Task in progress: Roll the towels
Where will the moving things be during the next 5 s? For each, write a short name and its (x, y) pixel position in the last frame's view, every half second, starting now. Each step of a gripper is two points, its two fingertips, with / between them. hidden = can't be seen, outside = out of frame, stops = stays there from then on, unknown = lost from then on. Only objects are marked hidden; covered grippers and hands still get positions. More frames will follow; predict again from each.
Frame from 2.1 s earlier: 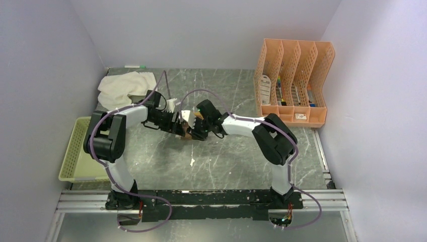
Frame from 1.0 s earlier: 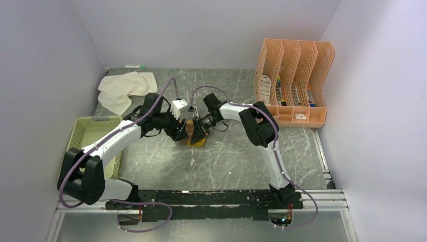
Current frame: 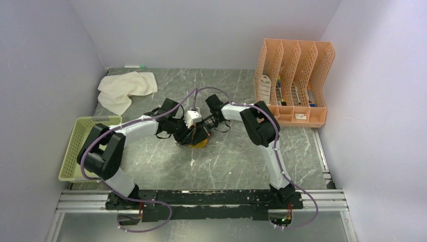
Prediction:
yellow and brown towel: (195, 134) (194, 134) (193, 133) (190, 135) (189, 135) (189, 135) (189, 135) (189, 134) (184, 138) (183, 142) (182, 144)
robot's left gripper: (190, 138)/(193, 144) (193, 141)/(193, 141) (192, 141)/(192, 141) (187, 141)/(187, 141) (186, 141)/(186, 141) (186, 141)/(186, 141) (186, 141)/(186, 141) (176, 135)/(180, 137) (171, 134)/(176, 135) (169, 123)/(176, 128) (182, 133)/(187, 141)
robot's right gripper: (192, 144)/(193, 144) (192, 144)/(193, 143) (207, 121)/(215, 118) (213, 120)/(227, 108) (200, 143)/(207, 124) (195, 155)/(194, 136) (193, 145)/(193, 133) (193, 146)/(193, 141) (192, 144)/(192, 139) (192, 150)/(191, 146) (189, 151)/(189, 149)

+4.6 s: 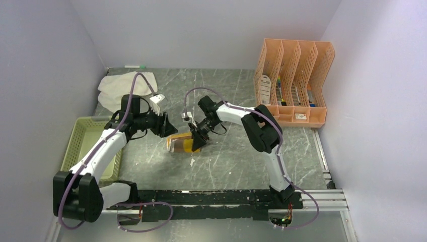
yellow and brown towel: (183, 143) (182, 144) (183, 143) (182, 142) (182, 141) (182, 141) (181, 140) (180, 140) (177, 139) (180, 138) (196, 136)
robot's left gripper: (171, 125)/(177, 130) (182, 136)/(187, 142) (180, 140)/(186, 144) (179, 141)/(186, 143) (179, 141)/(186, 143) (179, 139)/(186, 140) (179, 139)/(185, 140) (178, 139)/(184, 140) (177, 139)/(183, 139) (168, 123)/(176, 126) (168, 135)/(184, 138)
robot's right gripper: (192, 151)/(191, 148) (188, 151)/(188, 149) (188, 146)/(188, 146) (182, 128)/(190, 123) (204, 118)/(218, 114) (203, 128)/(212, 132) (191, 137)/(200, 146) (186, 131)/(190, 139) (178, 131)/(182, 134) (183, 128)/(186, 128) (198, 119)/(201, 117)

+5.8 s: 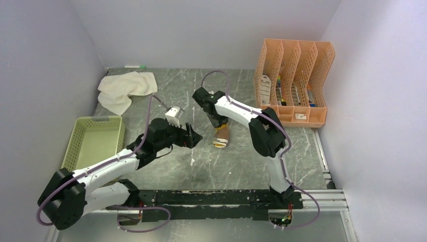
yellow and brown towel: (222, 134) (222, 134) hidden hidden (223, 134) (223, 134) (223, 134) (223, 134) (222, 133) (218, 133) (185, 124)
robot's left gripper: (188, 132)/(201, 136) (205, 140)/(219, 146) (218, 138)/(235, 140) (213, 143)/(230, 145) (215, 137)/(232, 144) (218, 134)/(235, 140) (216, 135)/(233, 139) (216, 136)/(231, 140) (223, 136)/(223, 136) (216, 140)/(216, 140) (205, 137)/(206, 137)
robot's right gripper: (221, 126)/(225, 124) (221, 127)/(225, 126) (221, 128)/(225, 126) (221, 128)/(225, 127) (221, 128)/(224, 127) (221, 129)/(224, 127) (221, 129)/(224, 127) (221, 129)/(224, 127) (221, 129)/(224, 127) (212, 127)/(229, 123) (240, 87)/(258, 90)

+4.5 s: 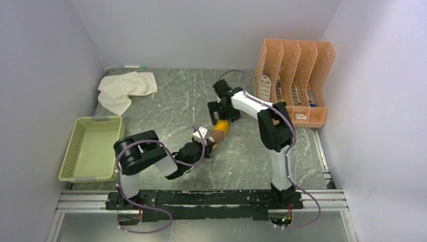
yellow and brown towel: (218, 133) (183, 123) (144, 120) (111, 121) (89, 123) (89, 118) (91, 120) (93, 123) (95, 126) (98, 131) (101, 134)
robot's left gripper: (215, 141)/(215, 141) (202, 135)/(202, 135) (147, 132)/(147, 132) (132, 123)/(132, 123) (105, 123)/(106, 123) (104, 119)/(104, 119) (103, 126)/(103, 125) (108, 126)/(108, 126) (106, 130)/(111, 119) (108, 122)/(116, 105) (116, 94)/(128, 81)
robot's right gripper: (215, 124)/(232, 121) (238, 88)/(257, 91) (232, 101)/(249, 103) (229, 101)/(247, 103) (223, 107)/(241, 106) (221, 109)/(239, 108) (221, 111)/(239, 109) (221, 112)/(239, 110) (220, 113)/(238, 111) (217, 115)/(235, 113) (215, 116)/(234, 113)

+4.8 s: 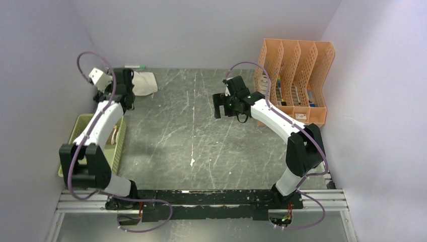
white towel: (125, 90) (125, 90) (132, 89) (156, 96) (176, 111) (176, 119) (176, 119) (176, 119) (182, 117) (188, 111) (186, 112)
robot's left gripper: (111, 103)/(122, 88) (126, 94)/(139, 84) (141, 89)/(141, 89) (175, 87)/(175, 87) (158, 124)/(175, 120) (146, 126)/(163, 121) (155, 147)/(169, 141) (160, 145)/(174, 138) (172, 130)/(172, 130) (131, 89)/(132, 89) (128, 122)/(146, 115)
robot's right gripper: (215, 116)/(233, 113) (216, 117)/(235, 114) (218, 120)/(237, 116) (218, 120)/(236, 117) (220, 117)/(237, 115) (193, 138)/(207, 128) (192, 143)/(203, 135) (196, 140)/(197, 139) (198, 137)/(199, 137) (243, 90)/(245, 90) (241, 105)/(261, 105)

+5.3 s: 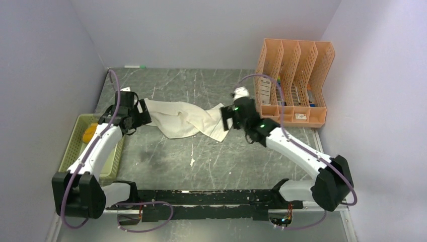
robot's left gripper: (129, 125)/(147, 119) (130, 116)/(144, 107) (136, 120)/(142, 108) (129, 116)/(132, 106) (129, 110)/(131, 103) (131, 105)/(131, 105) (144, 76)/(144, 76) (153, 110)/(153, 110) (147, 117)/(147, 117) (144, 111)/(144, 111) (130, 104)/(130, 104)
robot's right gripper: (225, 120)/(245, 115) (216, 138)/(232, 127) (213, 139)/(229, 128) (212, 140)/(227, 128) (212, 138)/(227, 127) (215, 141)/(230, 130) (214, 137)/(229, 128) (215, 137)/(221, 131) (219, 144)/(225, 138) (217, 141)/(221, 137) (224, 134)/(224, 134)

